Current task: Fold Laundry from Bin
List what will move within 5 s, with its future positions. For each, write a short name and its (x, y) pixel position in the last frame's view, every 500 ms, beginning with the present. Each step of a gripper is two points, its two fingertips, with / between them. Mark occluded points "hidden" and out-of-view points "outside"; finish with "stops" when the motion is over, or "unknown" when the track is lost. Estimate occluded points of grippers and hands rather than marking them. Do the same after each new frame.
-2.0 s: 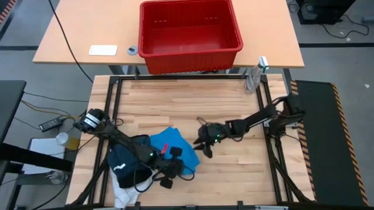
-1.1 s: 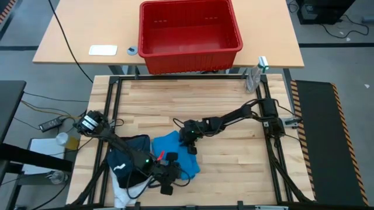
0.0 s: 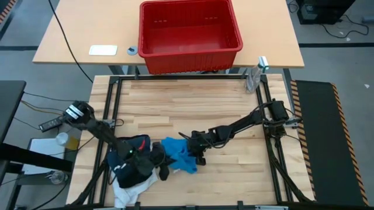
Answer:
bright blue cloth: (178, 155) (180, 156) (181, 155) (179, 147) (181, 148) (185, 154) (186, 157) stops
robot's left gripper: (177, 160)/(177, 160) (174, 150)/(175, 150) (179, 161)/(178, 164) (182, 163)/(181, 165) (188, 164)/(186, 172) (186, 157)/(185, 164) (187, 143)/(187, 149) (193, 128)/(193, 134) (192, 132)/(190, 138) (191, 131)/(190, 137) (194, 136)/(194, 136)
robot's right gripper: (191, 157)/(190, 153) (191, 159)/(191, 155) (190, 157)/(190, 153) (185, 142)/(186, 139) (185, 144)/(186, 141) (187, 144)/(188, 140) (200, 154)/(201, 150) (199, 155)/(200, 151) (202, 160)/(204, 157) stops

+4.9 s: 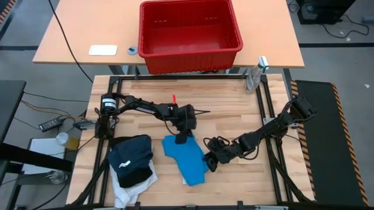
bright blue cloth: (187, 157) (189, 157) (188, 157) (185, 153) (189, 146) stops
robot's left gripper: (192, 135)/(192, 136) (195, 135)/(194, 135) (181, 138)/(181, 138) (183, 129)/(183, 129) (187, 118)/(187, 118) (195, 124)/(195, 128) (186, 119)/(186, 126) (179, 125)/(179, 130) (177, 126)/(178, 131) (177, 128)/(177, 128) (171, 127)/(171, 127)
robot's right gripper: (203, 159)/(204, 156) (206, 158)/(208, 154) (201, 155)/(202, 151) (202, 159)/(202, 156) (203, 162)/(203, 159) (202, 162)/(203, 159) (202, 162)/(202, 159) (200, 155)/(201, 153) (196, 141)/(198, 138) (198, 144)/(200, 141) (201, 143)/(201, 143)

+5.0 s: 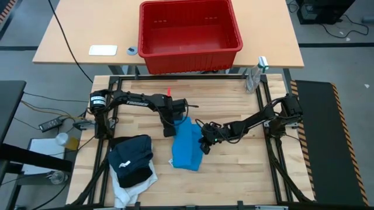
robot's left gripper: (171, 127)/(171, 127) (168, 125)/(168, 126) (172, 120)/(173, 126) (177, 126)/(177, 133) (178, 124)/(179, 130) (179, 124)/(180, 130) (180, 124)/(181, 130) (180, 123)/(181, 129) (179, 120)/(180, 126) (178, 120)/(180, 126) (192, 124)/(192, 130)
robot's right gripper: (201, 143)/(201, 143) (201, 143)/(201, 143) (201, 143)/(201, 143) (201, 143)/(201, 142) (196, 143)/(199, 139) (198, 142)/(197, 136) (194, 139)/(193, 133) (195, 136)/(195, 135) (201, 139)/(201, 139) (204, 140)/(204, 140) (205, 141)/(205, 140)

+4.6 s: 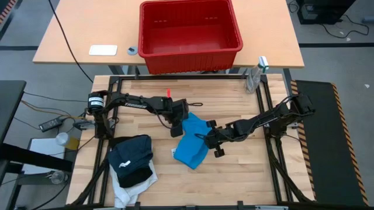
robot's left gripper: (180, 122)/(181, 128) (191, 124)/(192, 130) (190, 125)/(190, 131) (189, 125)/(189, 131) (190, 122)/(191, 129) (183, 147)/(179, 153) (184, 148)/(177, 155) (187, 149)/(179, 156) (191, 156)/(183, 161) (186, 163)/(185, 164) (184, 165)/(183, 165)
robot's right gripper: (205, 141)/(205, 140) (205, 141)/(205, 140) (211, 142)/(211, 142) (212, 147)/(211, 145) (210, 152)/(209, 143) (199, 155)/(201, 147) (196, 148)/(199, 140) (198, 141)/(201, 135) (199, 141)/(202, 136) (199, 142)/(202, 137) (201, 150)/(203, 144)

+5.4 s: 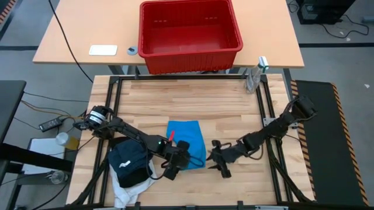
robot's left gripper: (188, 160)/(184, 169) (188, 158)/(184, 168) (184, 140)/(182, 147) (184, 138)/(183, 145) (184, 139)/(183, 146) (184, 141)/(184, 148) (187, 132)/(187, 140) (190, 147)/(188, 153) (188, 148)/(187, 154) (188, 150)/(187, 156) (185, 142)/(186, 146)
robot's right gripper: (208, 167)/(207, 160) (209, 166)/(203, 155) (205, 164)/(198, 155) (205, 167)/(197, 161) (200, 166)/(195, 160) (195, 163)/(195, 162) (197, 163)/(196, 162) (196, 163)/(195, 162) (195, 159)/(195, 159) (201, 152)/(201, 152) (201, 153)/(201, 153)

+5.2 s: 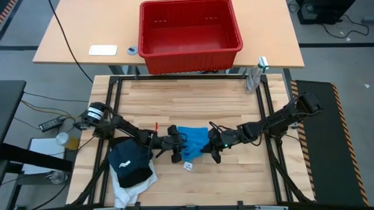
robot's left gripper: (187, 141)/(188, 146) (188, 147)/(188, 151) (187, 150)/(188, 155) (187, 150)/(188, 155) (187, 151)/(188, 155) (187, 151)/(188, 155) (187, 151)/(188, 155) (186, 150)/(186, 154) (179, 141)/(179, 145) (193, 138)/(194, 142) (192, 141)/(193, 145)
robot's right gripper: (200, 151)/(200, 151) (199, 146)/(199, 146) (197, 136)/(198, 136) (196, 135)/(196, 134) (196, 135)/(198, 134) (206, 133)/(210, 125) (194, 143)/(197, 134) (196, 146)/(198, 140) stops

